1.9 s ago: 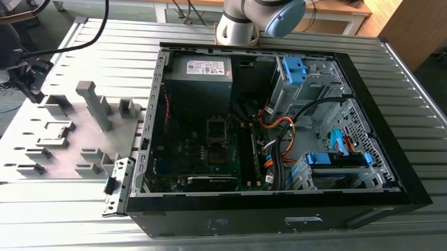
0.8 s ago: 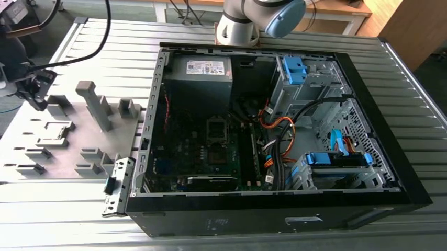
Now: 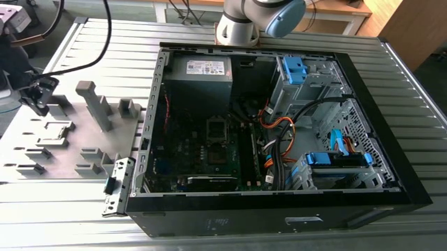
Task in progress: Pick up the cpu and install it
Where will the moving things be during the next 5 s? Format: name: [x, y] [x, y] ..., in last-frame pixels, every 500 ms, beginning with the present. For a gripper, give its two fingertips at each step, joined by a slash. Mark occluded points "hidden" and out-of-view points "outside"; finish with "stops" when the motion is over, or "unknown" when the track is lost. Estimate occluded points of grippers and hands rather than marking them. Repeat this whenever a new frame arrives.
gripper: [48, 119]/[48, 119] [48, 122]/[48, 122] [49, 126]/[49, 126] [50, 129]/[50, 129] [51, 132]/[51, 132] [52, 133]/[52, 133] [53, 134]/[53, 134] [54, 135]/[54, 135] stops

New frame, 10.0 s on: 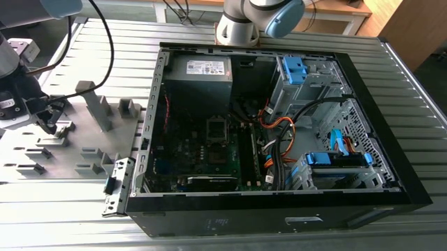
gripper: [57, 137]/[57, 137] [57, 137]/[57, 137] [60, 137]/[54, 137] [64, 136]/[49, 137] [67, 136]/[46, 136] stops

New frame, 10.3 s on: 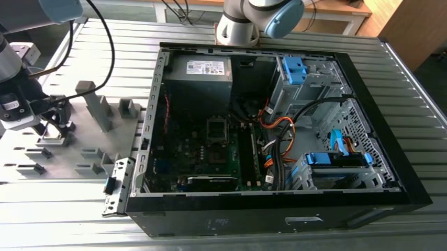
silver square CPU: [52, 132] [52, 132] [52, 132] [52, 132] [52, 132] [52, 132] [52, 132] [52, 132] [50, 130] [48, 128] [46, 126]

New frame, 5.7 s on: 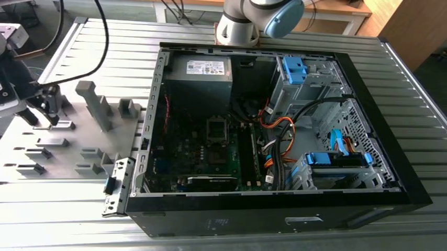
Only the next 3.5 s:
silver square CPU: [43, 123] [42, 121] [40, 119] [38, 117] [35, 114] [31, 109] [25, 102] [18, 96]
gripper: [58, 128]/[40, 128] [55, 123]/[36, 124] [53, 122]/[34, 123] [53, 122]/[34, 123] [51, 120]/[32, 121] [47, 115]/[27, 116] [41, 109]/[20, 110] [35, 102]/[13, 103]

